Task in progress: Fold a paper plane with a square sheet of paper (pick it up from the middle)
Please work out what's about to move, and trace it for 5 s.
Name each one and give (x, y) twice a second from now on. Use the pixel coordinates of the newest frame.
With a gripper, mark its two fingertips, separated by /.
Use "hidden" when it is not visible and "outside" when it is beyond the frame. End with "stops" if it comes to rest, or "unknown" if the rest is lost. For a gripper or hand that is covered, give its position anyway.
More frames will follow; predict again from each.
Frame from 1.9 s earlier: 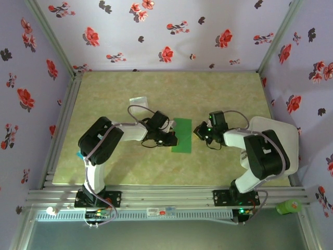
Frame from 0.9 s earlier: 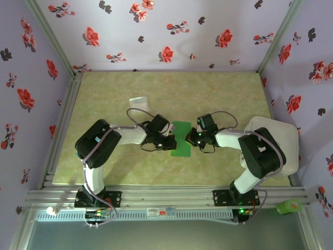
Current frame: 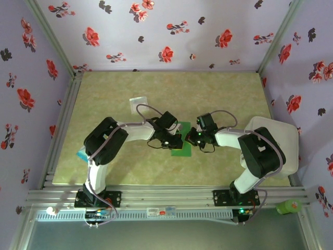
robot's left gripper: (182, 148)/(182, 148) (179, 151)/(179, 151) (174, 156)/(174, 156) (175, 146)/(175, 146) (181, 144)/(181, 144) (180, 149)/(181, 149) (181, 149)/(181, 149) (181, 149)/(181, 149) (180, 150)/(180, 150) (177, 141)/(179, 141) (174, 145)/(176, 144)
robot's right gripper: (187, 140)/(187, 140) (187, 140)/(187, 140) (187, 140)/(187, 140) (187, 140)/(187, 140) (187, 140)/(187, 140) (187, 140)/(187, 140) (182, 138)/(182, 138) (189, 138)/(189, 138) (193, 131)/(193, 131) (191, 141)/(193, 142) (187, 147)/(190, 150)

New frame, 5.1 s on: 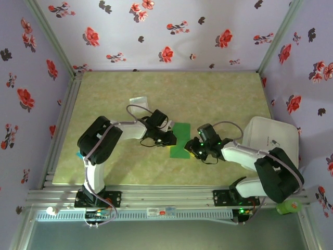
green sheet of paper: (181, 140) (180, 140) (180, 140) (180, 140) (180, 139) (184, 136) (194, 131) (185, 137) (179, 139) (173, 140) (172, 141)
robot's left gripper: (175, 145)/(176, 145) (175, 145)/(176, 145) (175, 145)/(176, 145) (175, 145)/(176, 145) (174, 145)/(176, 145) (169, 132)/(172, 131) (142, 124)/(146, 123) (114, 127)/(119, 124) (120, 130)/(125, 127) (149, 133)/(153, 132) (156, 136)/(160, 134)
robot's right gripper: (186, 149)/(190, 152) (184, 148)/(187, 152) (182, 141)/(187, 146) (185, 135)/(188, 140) (185, 137)/(186, 138) (188, 130)/(188, 130) (199, 120)/(199, 120) (173, 134)/(173, 134) (161, 136)/(168, 135) (184, 138)/(185, 139) (180, 141)/(180, 141)

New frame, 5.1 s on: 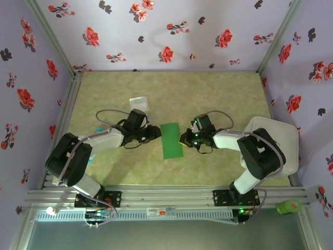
robot's left gripper: (157, 136)/(161, 134) (158, 140)/(162, 137) (159, 143)/(163, 141) (161, 143)/(164, 141) (162, 142)/(164, 141) (162, 141)/(165, 139) (163, 140)/(164, 139) (163, 139)/(163, 139) stops
robot's right gripper: (180, 141)/(180, 142) (179, 143)/(180, 143) (178, 142)/(178, 142) (178, 142)/(178, 142) (178, 142)/(179, 142) (178, 142)/(179, 142) (178, 142)/(179, 142) (177, 139)/(180, 142) (168, 144)/(174, 142) (159, 161)/(165, 154) (163, 156)/(167, 150)

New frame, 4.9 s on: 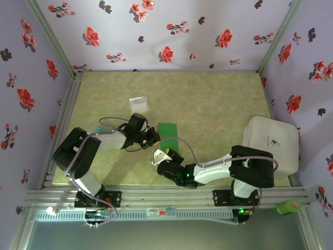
robot's left gripper: (161, 140)/(161, 140) (161, 140)/(161, 139) (158, 140)/(161, 138) (149, 128)/(153, 125) (156, 119)/(160, 117) (167, 125)/(170, 123) (166, 134)/(169, 133) stops
robot's right gripper: (163, 156)/(167, 150) (164, 154)/(166, 152) (164, 152)/(164, 152) (164, 146)/(164, 146) (161, 147)/(161, 147) (162, 149)/(162, 149) (164, 150)/(164, 150) (170, 145)/(170, 145) stops

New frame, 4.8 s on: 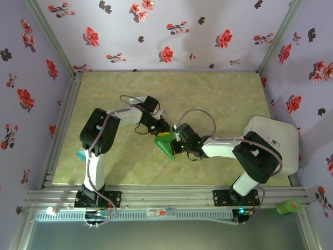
robot's left gripper: (166, 134)/(169, 133) (166, 134)/(169, 133) (166, 134)/(169, 133) (166, 134)/(169, 133) (166, 134)/(169, 133) (166, 134)/(169, 133) (166, 134)/(169, 133) (166, 134)/(169, 133) (166, 134)/(169, 133) (163, 127)/(168, 125) (159, 132)/(159, 131)

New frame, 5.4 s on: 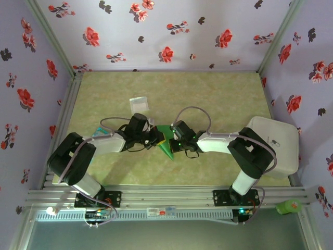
robot's left gripper: (166, 139)/(166, 139) (166, 142)/(166, 142) (164, 146)/(164, 146) stops
robot's right gripper: (172, 145)/(172, 145) (172, 145)/(172, 145) (172, 145)/(172, 145) (172, 145)/(173, 145) (167, 144)/(168, 144) (165, 152)/(166, 152) (167, 154)/(167, 154) (169, 156)/(169, 156) (165, 157)/(166, 157) stops

